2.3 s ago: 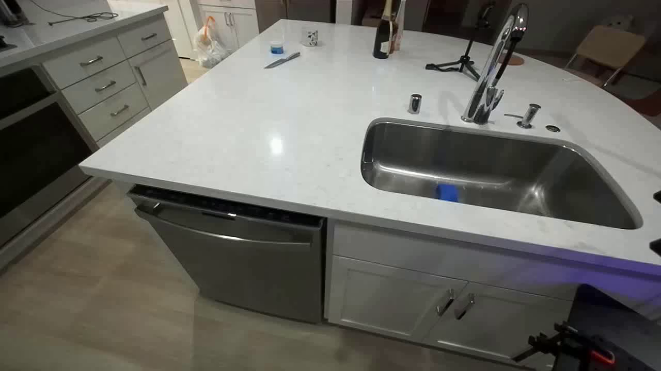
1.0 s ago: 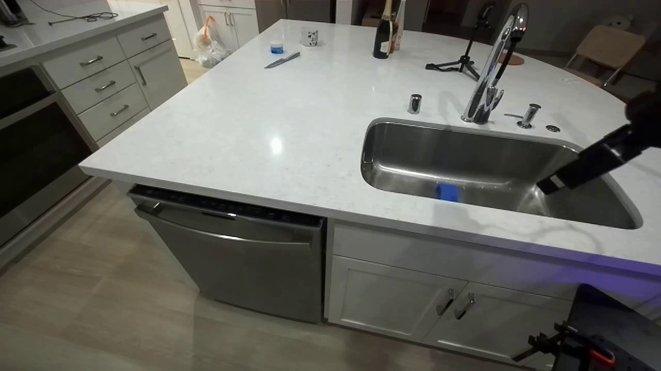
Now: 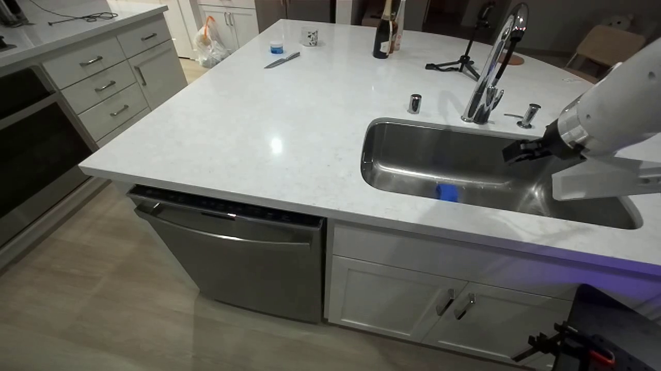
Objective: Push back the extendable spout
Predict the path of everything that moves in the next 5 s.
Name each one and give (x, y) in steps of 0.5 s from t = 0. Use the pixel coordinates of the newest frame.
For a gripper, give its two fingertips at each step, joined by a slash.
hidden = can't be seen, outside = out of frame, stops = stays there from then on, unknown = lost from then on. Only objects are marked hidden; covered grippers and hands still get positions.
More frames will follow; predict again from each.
gripper: (559, 155)/(511, 162) (561, 143)/(515, 149) (554, 131)/(510, 139) (542, 118)/(502, 125) (512, 112)/(477, 120) (494, 108)/(461, 115) (491, 102)/(459, 110) (491, 101)/(466, 107) (487, 101)/(473, 104) (484, 100)/(470, 103) (481, 101)/(466, 104)

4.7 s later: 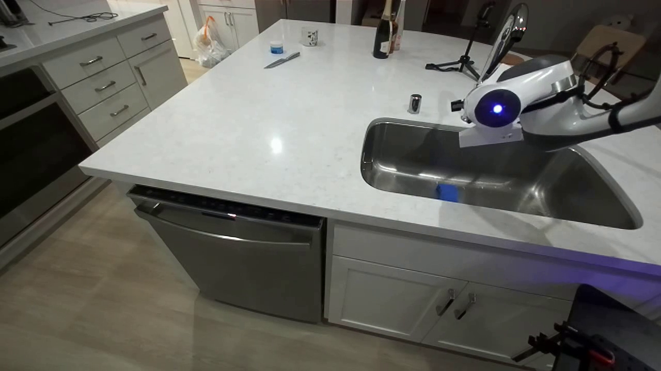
chrome extendable faucet spout: (481, 102) (482, 102) (491, 100) (499, 94) (500, 87) (492, 85) (481, 82) (490, 71) (493, 67) (497, 65) (498, 65)
gripper: (481, 101)/(467, 104) (484, 101)/(470, 104) (497, 97)/(482, 100) (500, 91)/(486, 95) (499, 82)/(486, 87) (490, 82)/(478, 87) (483, 77)/(472, 81) (491, 65)/(479, 69) (493, 62)/(481, 66) (495, 63)/(483, 65) (502, 56)/(491, 58)

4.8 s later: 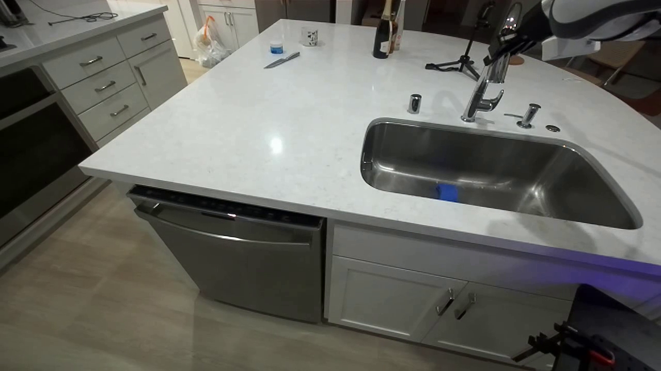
gripper: (498, 60)/(487, 62) (512, 45)/(493, 48) (529, 39)/(501, 46) (515, 45)/(487, 53) (512, 59)/(481, 70) (515, 56)/(482, 67) (490, 85)/(458, 91) (481, 99)/(448, 103) (490, 119)/(452, 122) (540, 96)/(497, 95) (555, 80)/(512, 78)

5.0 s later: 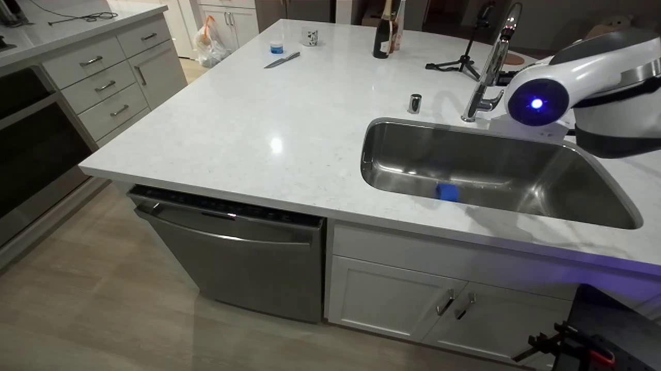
gripper: (555, 80)/(512, 78) (533, 81)/(493, 83) (525, 75)/(486, 78) (512, 79)/(475, 84) (506, 80)/(471, 84) (506, 72)/(472, 76) (498, 71)/(480, 73) (498, 71)/(480, 73) (492, 78)/(475, 77) (485, 86)/(470, 81) (481, 91)/(467, 83)

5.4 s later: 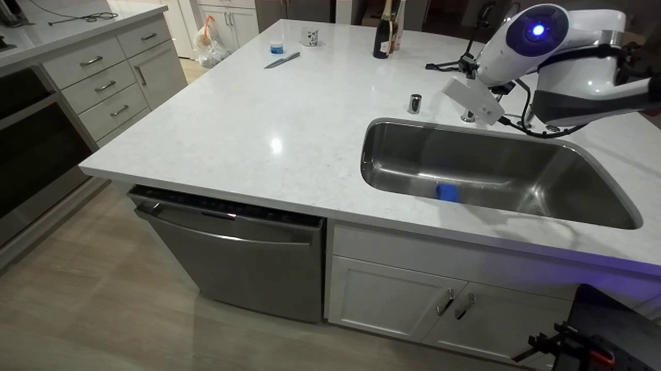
gripper: (482, 87)/(468, 78) (491, 76)/(477, 67) (496, 72)/(482, 63) (503, 75)/(487, 69) (501, 72)/(484, 69) (501, 70)/(484, 68) (508, 65)/(491, 62) (507, 70)/(490, 65) (505, 70)/(490, 64) (505, 68)/(490, 60) (511, 64)/(496, 56)

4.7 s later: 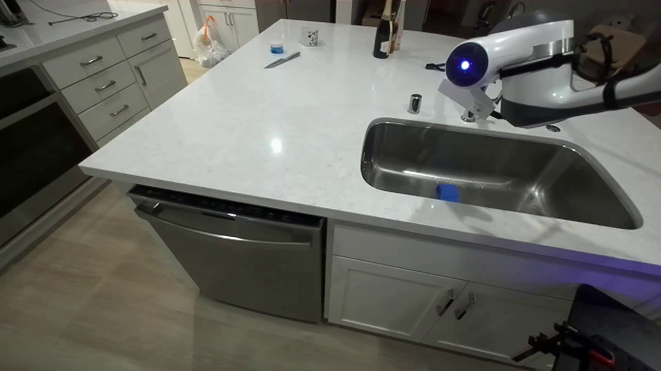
gripper: (507, 66)/(492, 58) (511, 63)/(497, 55) (520, 52)/(506, 42) (522, 58)/(502, 46) (492, 95)/(460, 85) (515, 101)/(478, 100) (518, 103)/(480, 101) (524, 91)/(489, 82) (534, 78)/(500, 68) (522, 65)/(506, 62) (516, 64)/(516, 64)

